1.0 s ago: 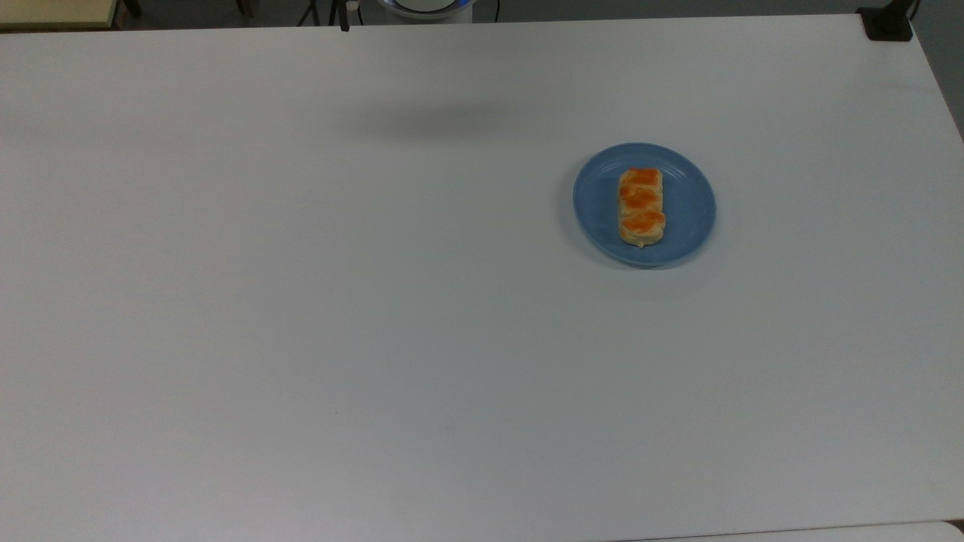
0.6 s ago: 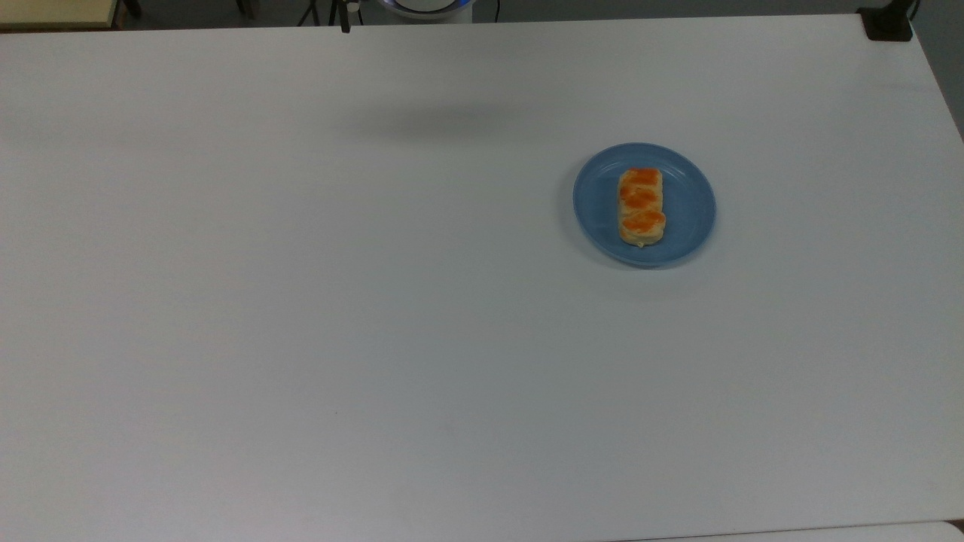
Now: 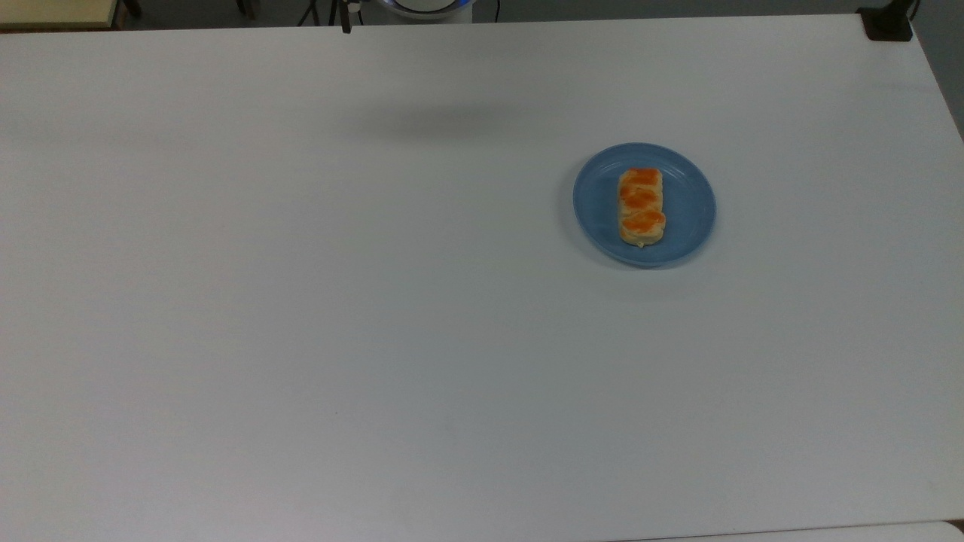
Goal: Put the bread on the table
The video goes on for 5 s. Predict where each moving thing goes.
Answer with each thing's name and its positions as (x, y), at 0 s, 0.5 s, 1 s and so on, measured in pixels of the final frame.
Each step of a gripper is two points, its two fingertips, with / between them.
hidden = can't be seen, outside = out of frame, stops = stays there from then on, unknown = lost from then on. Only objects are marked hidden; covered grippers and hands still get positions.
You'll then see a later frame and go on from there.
golden bread roll: (642, 208) (642, 208) (642, 208) (642, 208) (642, 208) (643, 208) (644, 207) (618, 208) (472, 228) (392, 239) (385, 249)
gripper: (261, 12)/(346, 27) (277, 26)/(361, 38) (376, 46)/(459, 47) (525, 68)/(599, 67) (590, 144)/(656, 141) (614, 197)/(677, 200) (632, 201)/(673, 203) (626, 201)/(634, 201) (472, 219)/(481, 219) (387, 232)/(396, 232) (374, 241)/(390, 241)

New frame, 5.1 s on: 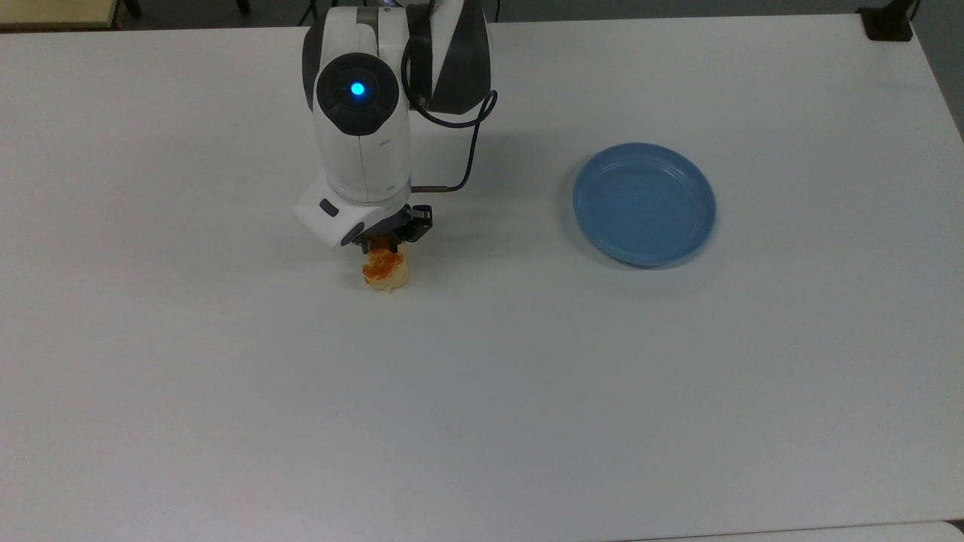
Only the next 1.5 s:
gripper: (369, 241)/(391, 241) (300, 194)/(371, 200) (234, 35)/(317, 52) (255, 13)/(339, 25)

